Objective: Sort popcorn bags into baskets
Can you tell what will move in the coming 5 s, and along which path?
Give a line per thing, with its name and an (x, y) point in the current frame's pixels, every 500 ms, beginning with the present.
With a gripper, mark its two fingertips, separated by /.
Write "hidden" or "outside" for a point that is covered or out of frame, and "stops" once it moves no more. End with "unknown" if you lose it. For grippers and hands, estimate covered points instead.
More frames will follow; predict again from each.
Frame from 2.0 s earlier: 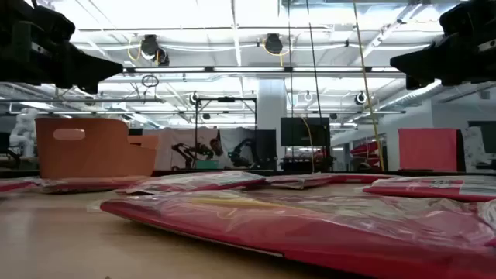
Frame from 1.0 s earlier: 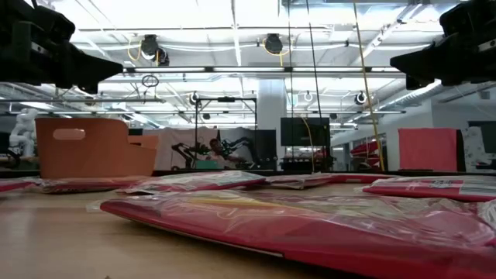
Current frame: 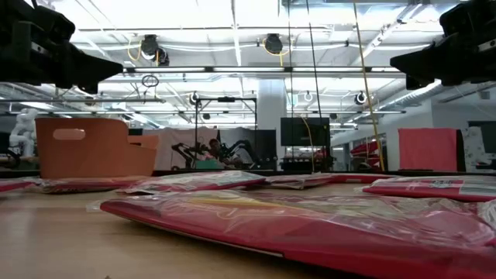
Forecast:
robot's left gripper: (122, 69)/(122, 69) (122, 69)/(122, 69) (122, 69)/(122, 69) (122, 69)/(122, 69) (122, 69)/(122, 69) (122, 69)/(122, 69) (122, 69)/(122, 69) (122, 69)/(122, 69) (123, 65)/(122, 64) (118, 22)/(118, 21) outside
robot's right gripper: (395, 73)/(395, 73) (395, 73)/(395, 73) (395, 73)/(395, 73) (395, 73)/(395, 73) (395, 73)/(395, 73) (395, 73)/(395, 73) (395, 73)/(395, 73) (395, 73)/(395, 73) (395, 73)/(395, 73) (394, 61)/(394, 61) (394, 66)/(394, 66)

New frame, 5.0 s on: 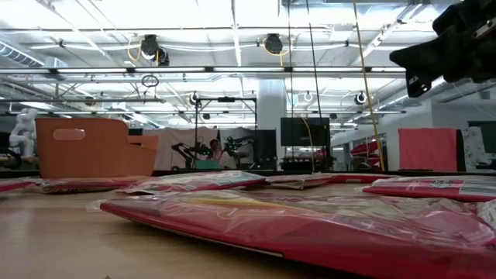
red popcorn bag: (93, 184) (93, 184) (93, 184) (93, 184) (93, 184) (93, 184) (92, 184) (101, 181) (149, 163) (167, 154) (185, 146)
robot's left gripper: outside outside outside outside (98, 78)/(95, 73) (53, 144)/(37, 140) (35, 177)/(17, 187) (52, 187)/(47, 191) (119, 148)/(119, 148) (172, 94)/(172, 94) (195, 85)/(195, 85)
robot's right gripper: (394, 66)/(394, 66) (386, 83)/(386, 83) (378, 21)/(378, 21) outside (323, 44)/(323, 44) (317, 72)/(317, 72) (318, 80)/(318, 80) (319, 60)/(319, 60) (285, 70)/(285, 70) (237, 93)/(238, 93) (221, 116)/(235, 113)

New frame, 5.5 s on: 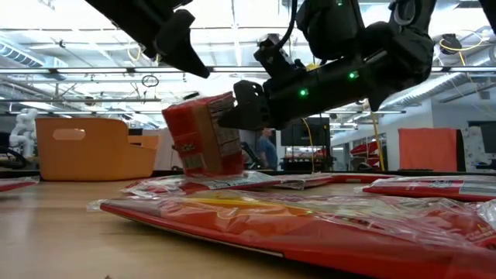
red popcorn bag: (204, 137) (203, 136) (202, 139) (205, 133) (219, 115) (208, 95) (205, 88) (205, 90) (208, 95) (205, 100) (205, 106)
robot's left gripper: (209, 75)/(209, 75) (211, 78)/(212, 78) (181, 69)/(185, 69) (154, 76)/(158, 76) (156, 90)/(162, 87) (169, 84)/(175, 77) (183, 87)/(187, 83) (195, 80)/(195, 76) (196, 97)/(196, 96) (192, 101)/(192, 101) (193, 101)/(193, 101)
robot's right gripper: (221, 124)/(231, 123) (220, 127)/(221, 127) (221, 132)/(221, 132) (224, 116)/(224, 116) (233, 91)/(233, 91) (225, 68)/(225, 68) (223, 60)/(223, 60) (223, 60)/(223, 60) (223, 59)/(223, 59) (227, 84)/(228, 86) (223, 95)/(228, 101)

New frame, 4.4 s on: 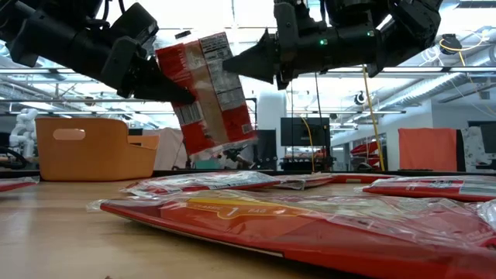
red popcorn bag: (205, 97) (204, 107) (207, 101) (207, 94) (206, 77) (199, 43) (177, 14) (151, 8) (126, 57) (120, 94) (118, 117)
robot's left gripper: (195, 99)/(195, 98) (192, 103)/(192, 102) (196, 91)/(195, 91) (196, 80)/(196, 76) (198, 68)/(197, 60) (200, 33)/(200, 32) outside outside (133, 54)/(133, 55) (126, 95)/(126, 97) (125, 114)/(125, 116)
robot's right gripper: (224, 70)/(224, 70) (226, 93)/(231, 100) (218, 92)/(219, 93) (218, 89)/(219, 90) (216, 73)/(216, 74) (215, 48)/(216, 50) (222, 41)/(230, 52) (221, 50)/(229, 64) (222, 43)/(228, 57) stops

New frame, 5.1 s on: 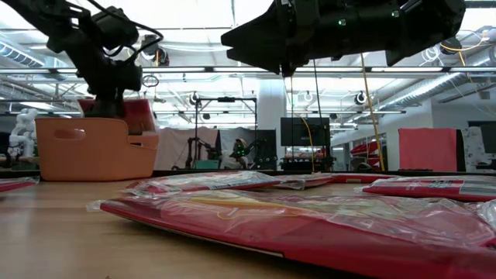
red popcorn bag: (118, 121) (114, 138) (109, 151) hidden hidden hidden hidden hidden hidden hidden hidden
robot's left gripper: (126, 113)/(125, 114) (125, 135)/(124, 136) (124, 136)/(121, 143) (120, 122)/(114, 135) (125, 116)/(122, 126) (136, 123)/(143, 126) (152, 122)/(163, 125) (145, 145)/(158, 148) (145, 145)/(157, 148) (150, 147)/(151, 147) (139, 122)/(141, 123)
robot's right gripper: (222, 42)/(228, 56) (222, 42)/(228, 56) (223, 47)/(228, 60) (223, 49)/(229, 62) (223, 51)/(229, 63) (224, 57)/(230, 68) (227, 72)/(234, 84) (228, 84)/(238, 90) (229, 86)/(238, 92) (231, 94)/(240, 97) (233, 101)/(242, 102)

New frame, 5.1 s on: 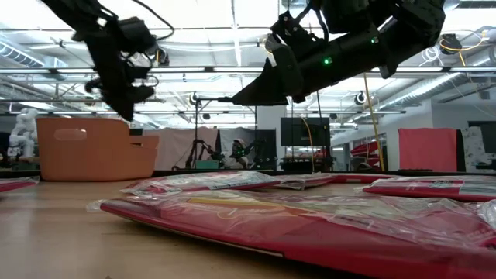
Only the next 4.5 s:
robot's left gripper: (127, 119)/(131, 120) (108, 139)/(120, 145) (110, 168)/(121, 173) (117, 170)/(118, 170) (123, 146)/(123, 146) (109, 151)/(115, 154) (103, 162)/(117, 167) (118, 164)/(129, 167) (136, 143)/(143, 143) (117, 141)/(123, 142)

